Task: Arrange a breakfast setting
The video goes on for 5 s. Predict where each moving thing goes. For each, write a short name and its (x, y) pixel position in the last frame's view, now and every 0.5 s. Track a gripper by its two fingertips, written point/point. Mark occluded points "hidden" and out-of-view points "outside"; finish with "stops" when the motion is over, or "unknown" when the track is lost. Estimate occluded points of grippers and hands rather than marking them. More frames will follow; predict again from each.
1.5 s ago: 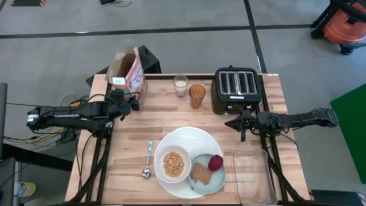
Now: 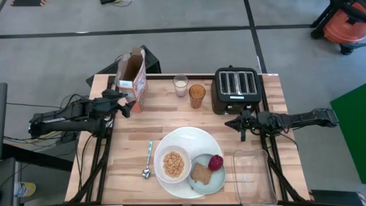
robot's left gripper: (126, 93)/(136, 101) (127, 96)/(136, 104) (122, 94)/(131, 103) (113, 95)/(122, 105) (117, 105)/(120, 118) (120, 101)/(121, 115) (131, 100)/(132, 115) (141, 108)/(142, 122) (144, 111)/(145, 125) stops

